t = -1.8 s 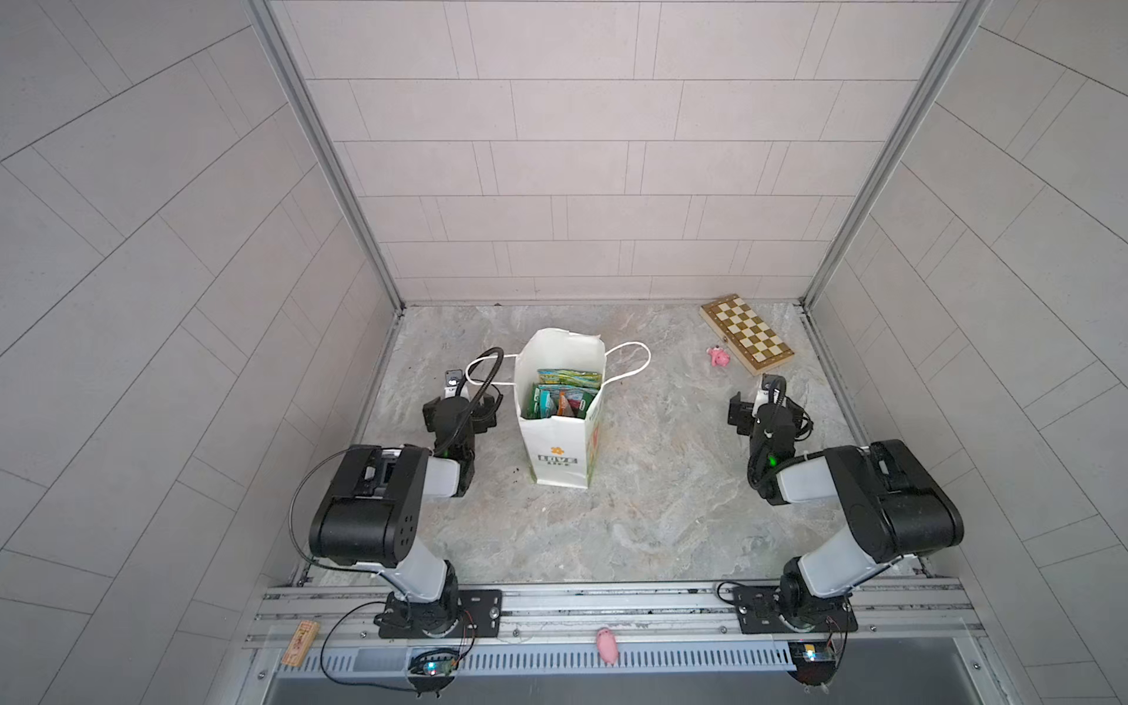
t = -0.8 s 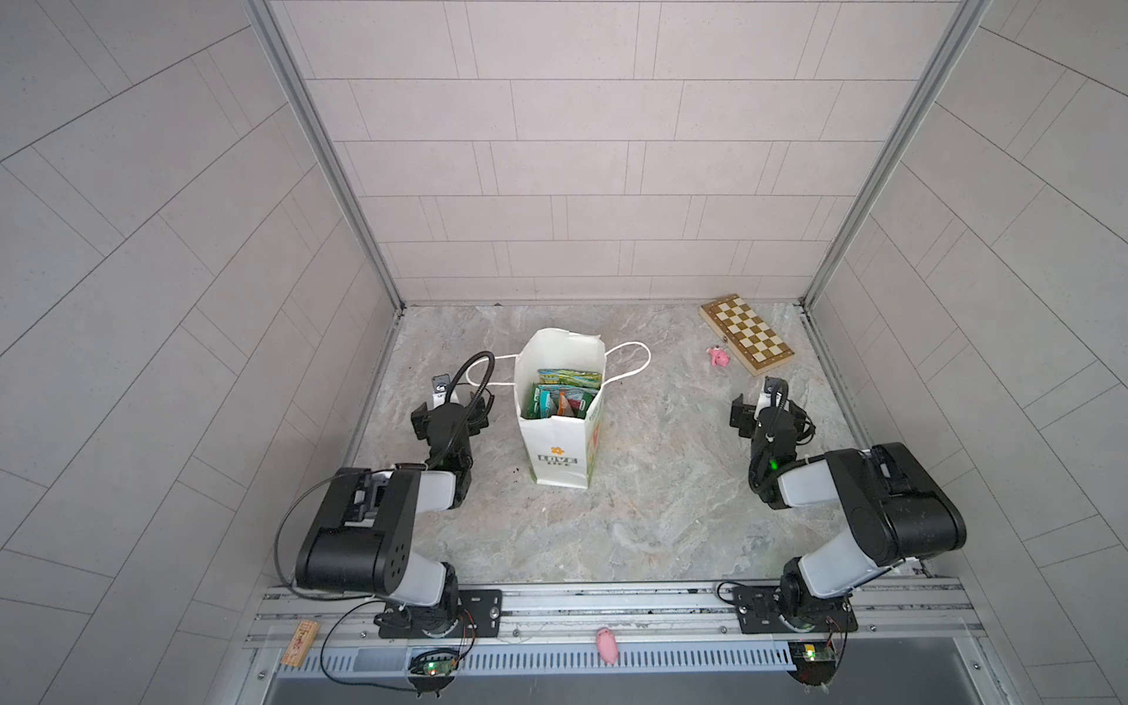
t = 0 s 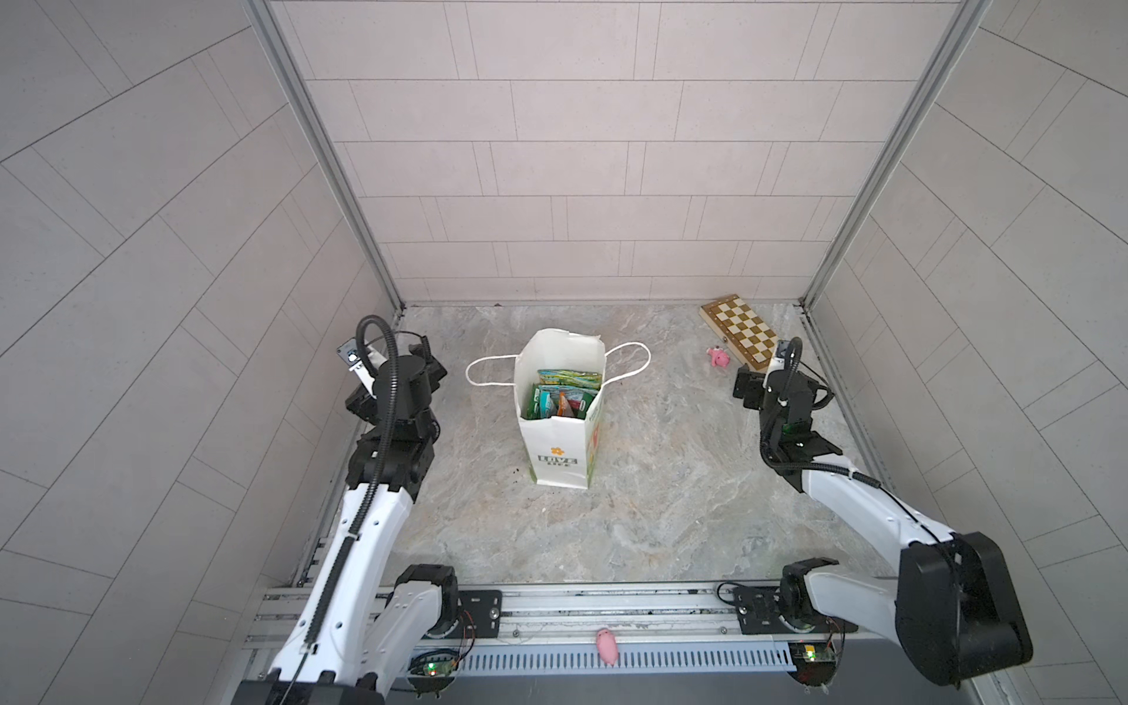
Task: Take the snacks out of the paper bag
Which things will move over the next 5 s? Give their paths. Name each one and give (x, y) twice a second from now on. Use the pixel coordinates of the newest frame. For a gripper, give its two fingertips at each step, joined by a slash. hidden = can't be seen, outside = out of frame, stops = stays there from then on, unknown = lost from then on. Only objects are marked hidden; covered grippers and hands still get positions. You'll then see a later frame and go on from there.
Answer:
white paper bag: (561, 407) (561, 407) (561, 407) (561, 407) (560, 407) (557, 405) (548, 391) (534, 367) (538, 369) (548, 380) (555, 390)
teal candy packet: (546, 404) (546, 404) (546, 404) (546, 404) (546, 404) (546, 399) (540, 386) (528, 365) (529, 368) (535, 377) (541, 387)
yellow candy packet: (569, 379) (569, 379) (569, 379) (569, 379) (569, 379) (568, 377) (564, 367) (558, 348) (560, 352) (568, 363) (575, 373)
green snack packet: (534, 402) (534, 402) (534, 402) (534, 402) (534, 402) (533, 398) (527, 382) (516, 358) (519, 361) (524, 372) hidden
orange snack packet: (564, 405) (564, 405) (564, 405) (564, 405) (564, 405) (562, 404) (553, 393) (538, 375) (539, 378) (544, 387) (549, 396)
left gripper: (425, 337)/(435, 351) (466, 347)/(470, 362) (492, 355)/(492, 368) (490, 356)/(490, 363) (492, 346)/(492, 352) (499, 325)/(498, 331) (508, 299)/(508, 305) (521, 274)/(521, 280) (525, 289)/(524, 294) (549, 315)/(547, 320) (566, 335)/(564, 340)
right gripper: (737, 374)/(745, 367) (720, 381)/(726, 376) (706, 387)/(712, 384) (691, 395)/(696, 391) (657, 411)/(663, 406) (614, 423)/(619, 418) (578, 419)/(583, 416) (549, 405)/(555, 401) (566, 422)/(571, 418) (629, 425)/(634, 420) (629, 425)/(635, 419)

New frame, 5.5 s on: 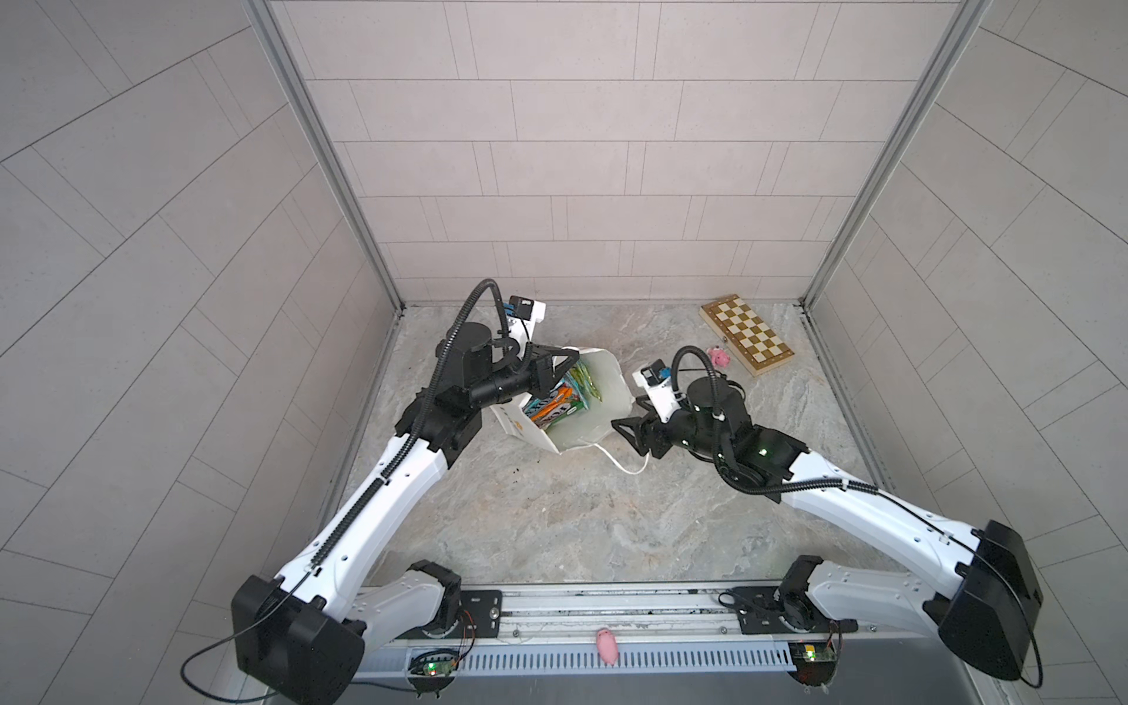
white paper bag: (561, 398) (561, 403) (559, 406) (560, 410) (561, 413) (561, 413) (562, 416) (564, 421) stops
teal candy packet: (548, 397) (553, 402) (555, 406) hidden hidden hidden hidden hidden hidden (616, 408) (653, 383)
yellow candy packet: (582, 382) (583, 381) (584, 382) (587, 387) hidden hidden hidden hidden hidden hidden (582, 412)
orange snack packet: (553, 404) (557, 409) (559, 412) (563, 415) (567, 417) (566, 416) (568, 417) (568, 422) stops
right gripper: (612, 425)/(619, 418) (594, 440)/(602, 432) (586, 440)/(595, 430) (582, 429)/(592, 416) (576, 424)/(587, 409) (571, 421)/(581, 406) (573, 418)/(579, 408) (588, 421)/(592, 415) (604, 426)/(608, 420) (628, 418)/(631, 413) (664, 394)/(668, 389)

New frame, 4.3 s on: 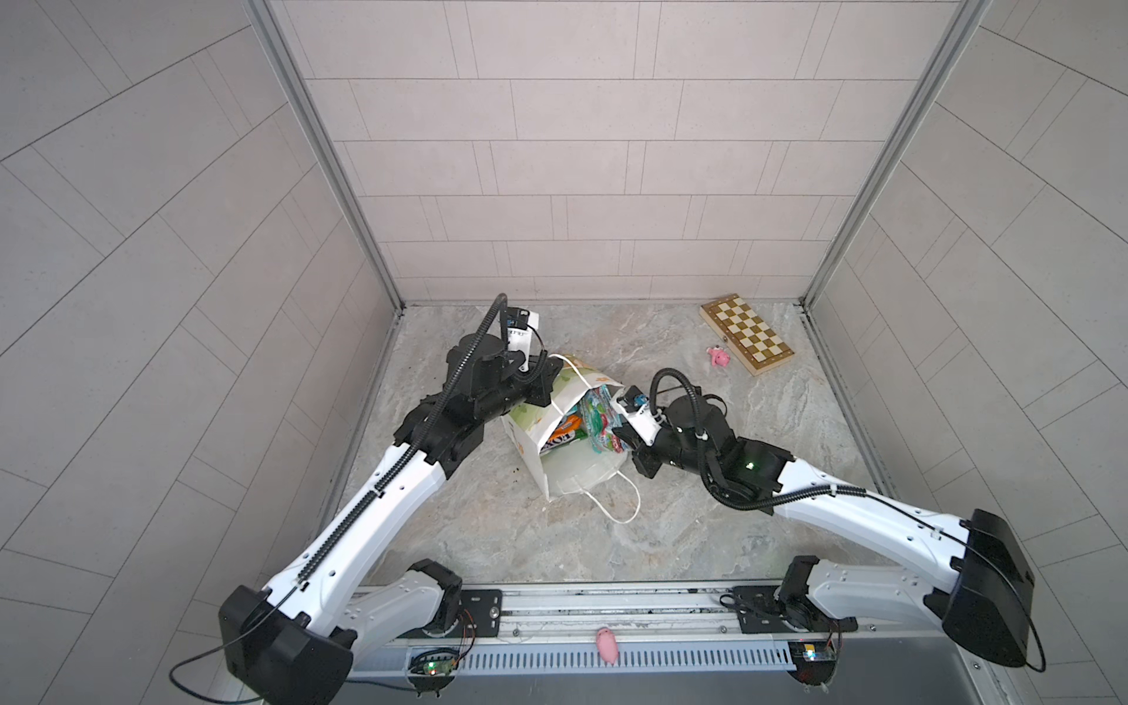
teal candy packet: (601, 418) (638, 393) (666, 372) (654, 363) (643, 354) (640, 358) stops
right gripper: (613, 428)/(617, 423) (650, 404)/(653, 399) (676, 382)/(679, 377) (661, 372)/(663, 367) (646, 362)/(648, 357) (657, 365)/(659, 360) (659, 372)/(665, 361) (665, 374)/(670, 365) (628, 414)/(643, 396) (595, 451)/(612, 431) (582, 449)/(597, 430)

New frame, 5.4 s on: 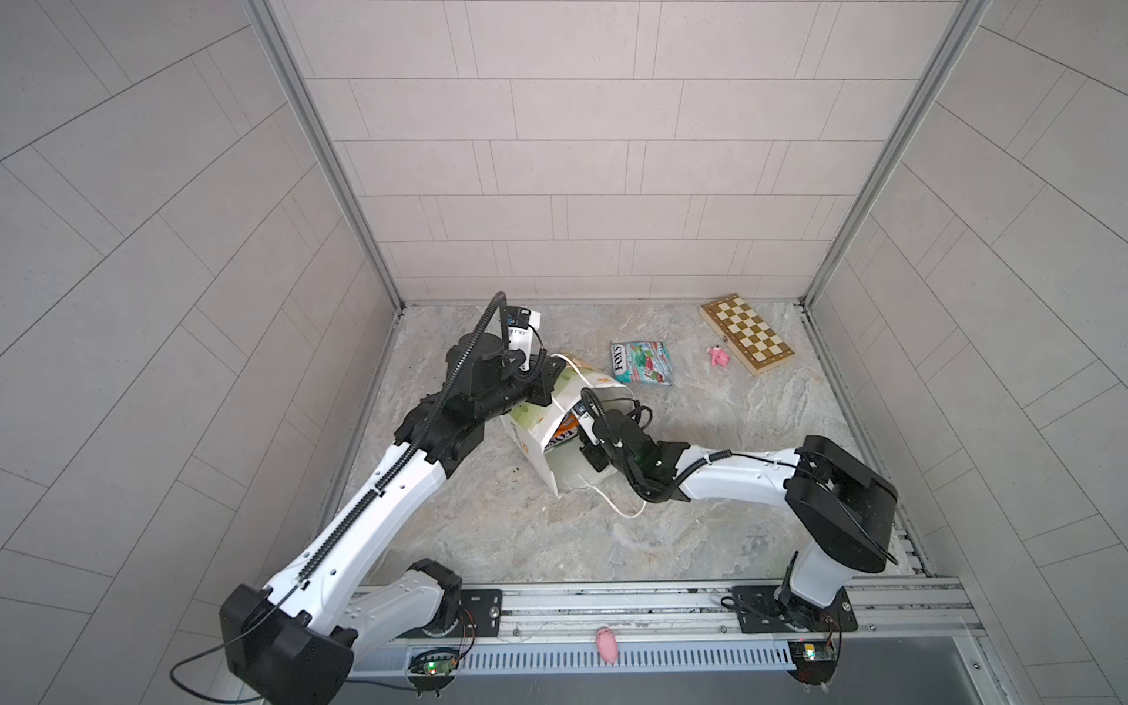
yellow candy packet: hidden hidden hidden hidden (583, 412) (594, 412) (608, 407) (632, 401) (654, 404) (671, 421) (688, 439)
right gripper: (576, 439)/(589, 421) (573, 434)/(583, 416) (571, 425)/(580, 411) (576, 423)/(580, 416) (590, 428)/(594, 421) (604, 421)/(608, 416) (620, 414)/(624, 409) (651, 392)/(656, 387) (676, 389)/(681, 383) (690, 413)/(695, 407) (705, 437)/(709, 430)

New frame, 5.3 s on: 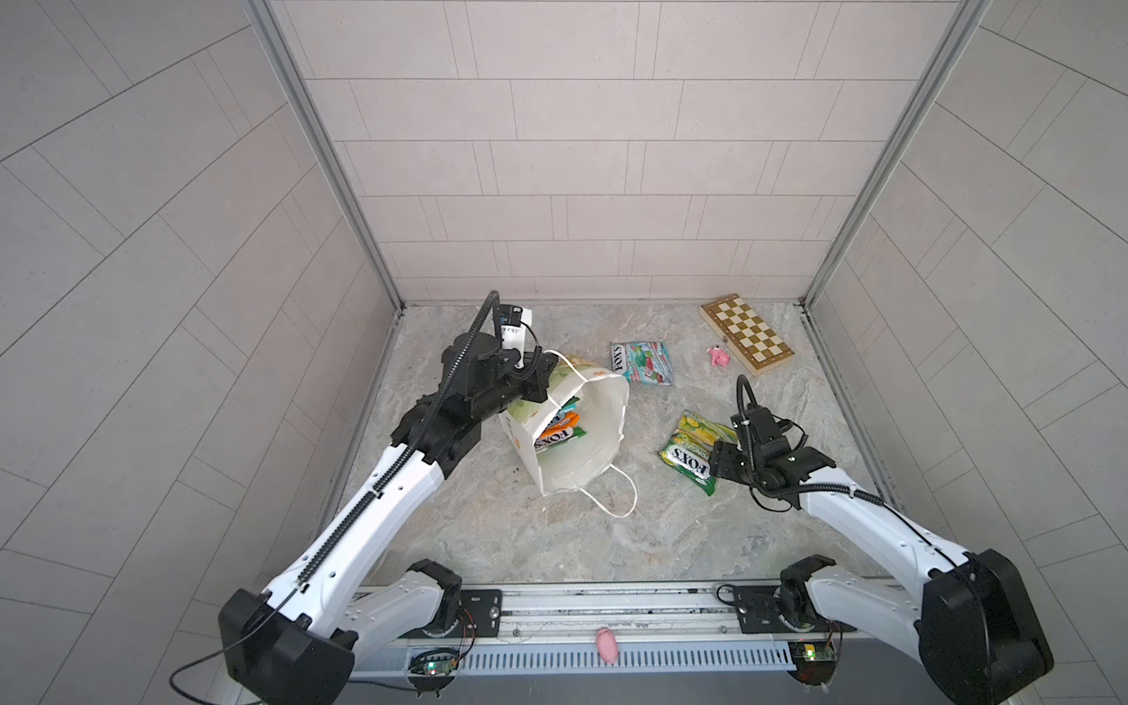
yellow candy packet: (698, 449) (695, 448) (693, 427) (693, 407) (693, 399) stops
right gripper: (714, 451)/(717, 444) (703, 451)/(706, 445) (700, 433)/(704, 428) (702, 411)/(707, 404) (691, 399)/(700, 390) (637, 411)/(654, 401) (606, 419)/(620, 409) (580, 425)/(591, 412) (571, 419)/(582, 400) (562, 412)/(574, 388) (556, 409)/(570, 385)

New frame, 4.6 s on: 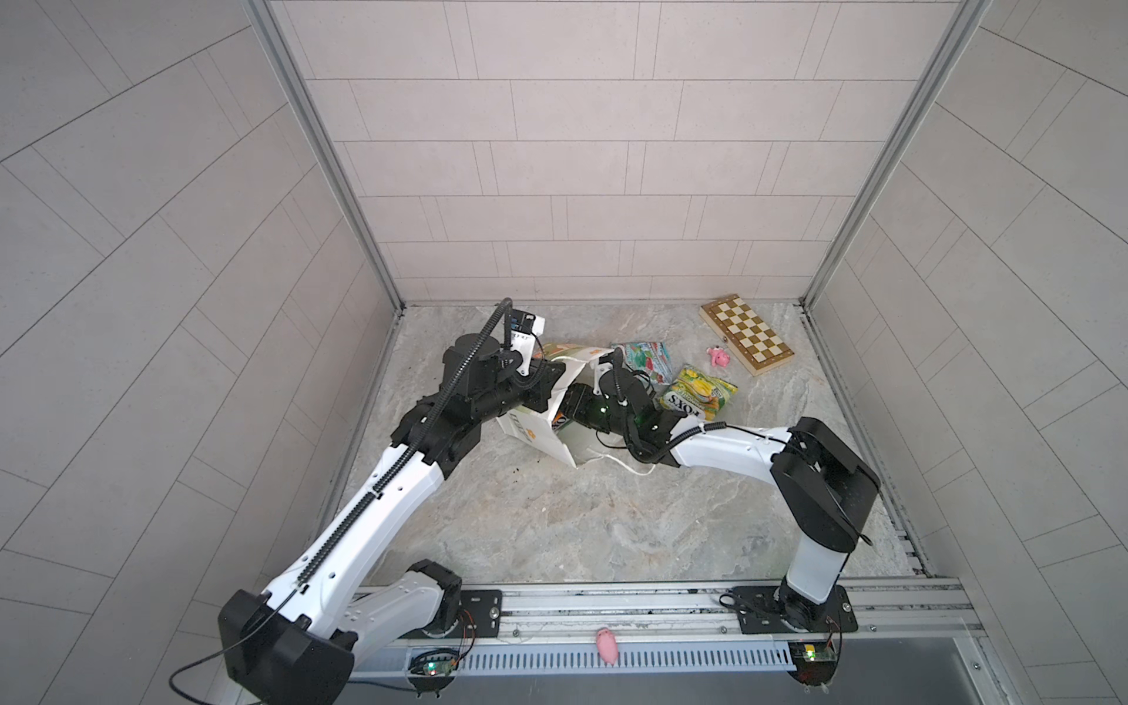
green snack packet: hidden hidden hidden hidden hidden hidden (592, 408) (636, 404) (682, 404) (680, 451) (689, 449)
right gripper: (561, 411)/(573, 386) (555, 409)/(569, 384) (551, 399)/(560, 384) (563, 400)/(567, 390) (574, 398)/(577, 391) (583, 396)/(587, 390) (598, 393)/(601, 388) (633, 383)/(636, 378) (680, 380)/(684, 375) (679, 428)/(682, 423) (687, 423)/(691, 418)

